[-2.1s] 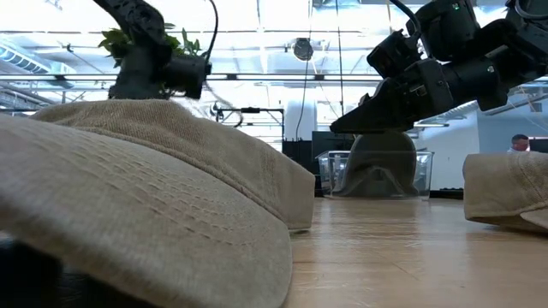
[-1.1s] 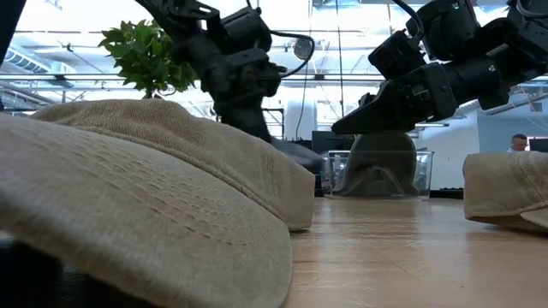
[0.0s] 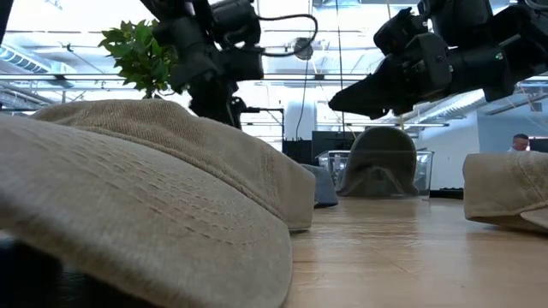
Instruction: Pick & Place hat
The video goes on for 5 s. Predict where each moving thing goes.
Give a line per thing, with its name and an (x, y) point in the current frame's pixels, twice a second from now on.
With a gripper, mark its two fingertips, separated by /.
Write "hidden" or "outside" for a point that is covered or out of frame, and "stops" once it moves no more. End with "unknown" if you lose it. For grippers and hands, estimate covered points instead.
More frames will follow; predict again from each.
blue-gray baseball cap: (286, 183) (289, 183) (294, 184) (295, 185) (299, 184) (319, 179) (340, 175) (357, 172) (362, 179) (367, 186) (368, 187)
robot's left gripper: (243, 151)/(237, 149) (245, 185)/(242, 186) (283, 161)/(283, 161) (238, 139)/(238, 138) (223, 94)/(223, 93) (215, 60)/(215, 59) (214, 63)/(213, 61) (212, 66)/(211, 64) stops
robot's right gripper: (336, 100)/(332, 105) (336, 100)/(332, 105) (340, 115)/(337, 118) (298, 129)/(298, 129) (276, 164)/(279, 165) (283, 174)/(285, 174) (296, 159)/(296, 158) (370, 157)/(370, 157) (367, 153)/(361, 154) (357, 162)/(355, 166) (350, 162)/(349, 164)

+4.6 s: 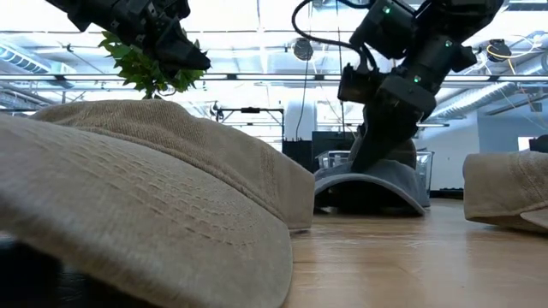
blue-gray baseball cap: (368, 187) (368, 187) (371, 155) (363, 97) (358, 86) (362, 110) (369, 137) (368, 136) (367, 133) (375, 147) (378, 151)
robot's left gripper: (212, 66)/(211, 64) (211, 67)/(211, 65) (211, 67)/(210, 66) (211, 67)/(210, 66) (211, 67)/(210, 66) (211, 69)/(210, 68) (207, 82)/(207, 80) (206, 78)/(205, 76) (214, 75)/(214, 74) stops
robot's right gripper: (358, 168)/(356, 171) (352, 164)/(352, 165) (366, 148)/(366, 148) (360, 61)/(360, 61) (356, 62)/(356, 62) (360, 88)/(360, 88) (368, 110)/(368, 110) (374, 114)/(374, 114) (366, 114)/(366, 114) (374, 131)/(374, 131) (368, 101)/(368, 105)

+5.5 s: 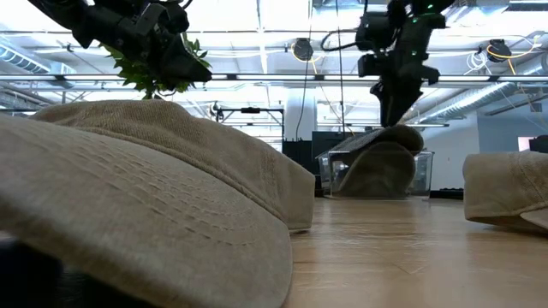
blue-gray baseball cap: (378, 154) (378, 153) (378, 153) (378, 151) (367, 140) (379, 154) (380, 160) (377, 164) stops
robot's right gripper: (391, 122)/(386, 123) (393, 112)/(389, 106) (398, 126)/(396, 117) (390, 116)/(390, 116) (374, 98)/(374, 98) (390, 120)/(390, 120) (385, 118)/(385, 118) (385, 136)/(385, 136) (385, 143)/(385, 143) (378, 127)/(377, 119) (367, 98)/(368, 96)

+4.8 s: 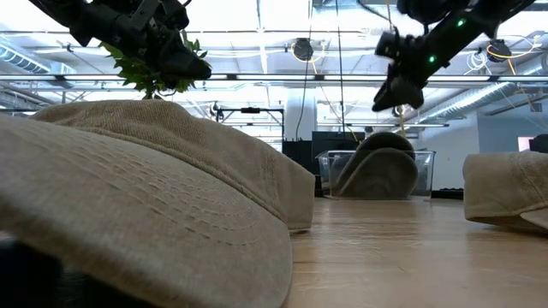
tan baseball cap: (152, 197) (152, 197) (152, 197) (152, 197) (152, 197) (152, 197) (152, 197) (152, 197) (152, 197) (156, 200) (161, 205)
robot's left gripper: (213, 74)/(212, 73) (213, 74)/(213, 72) (212, 63)/(211, 62) (203, 3)/outside outside (192, 35)/(177, 10) (194, 12)/outside (170, 93)/(126, 42) (143, 139)/(97, 109) (129, 144)/(72, 106) (128, 186)/(75, 166)
robot's right gripper: (375, 106)/(376, 98) (358, 85)/(356, 90) (365, 93)/(363, 98) (343, 76)/(339, 83) (365, 43)/(356, 55) (349, 39)/(342, 48) (357, 75)/(350, 81) (362, 86)/(355, 92) (372, 104)/(365, 109) stops

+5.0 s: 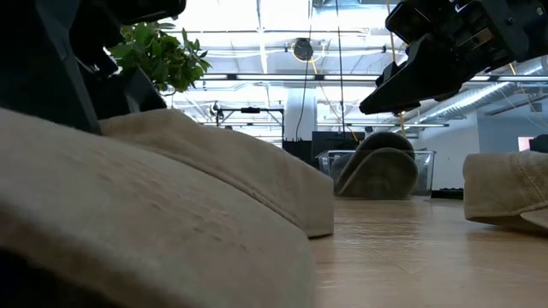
tan baseball cap: (161, 205) (157, 164) (166, 126) (215, 109) (225, 126) (235, 133) (239, 156) (242, 159) stops
robot's left gripper: (128, 186)/(75, 166) (126, 181)/(124, 180) (171, 95)/(170, 95) (216, 90)/(216, 90) (221, 112)/(221, 113) (224, 120)/(223, 120) (233, 153)/(233, 153) (241, 148)/(239, 152) (238, 142)/(236, 151) (241, 115)/(241, 123) (254, 123)/(257, 129)
robot's right gripper: (372, 102)/(365, 108) (372, 102)/(365, 108) (373, 104)/(366, 109) (374, 107)/(367, 112) (343, 107)/(340, 108) (316, 90)/(317, 89) (318, 90)/(321, 89) (318, 95)/(320, 95) stops

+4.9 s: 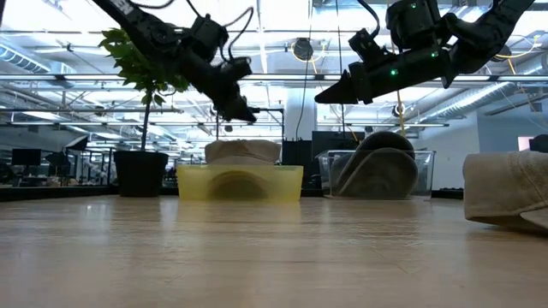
robot's left gripper: (255, 114)/(258, 120) (251, 140)/(254, 148) (236, 114)/(240, 121) (228, 151)/(232, 158) (231, 154)/(235, 160) (233, 157)/(238, 163) (239, 128)/(244, 133) (264, 136)/(270, 141) (264, 147)/(270, 153) (264, 151)/(270, 157) (259, 143)/(264, 150)

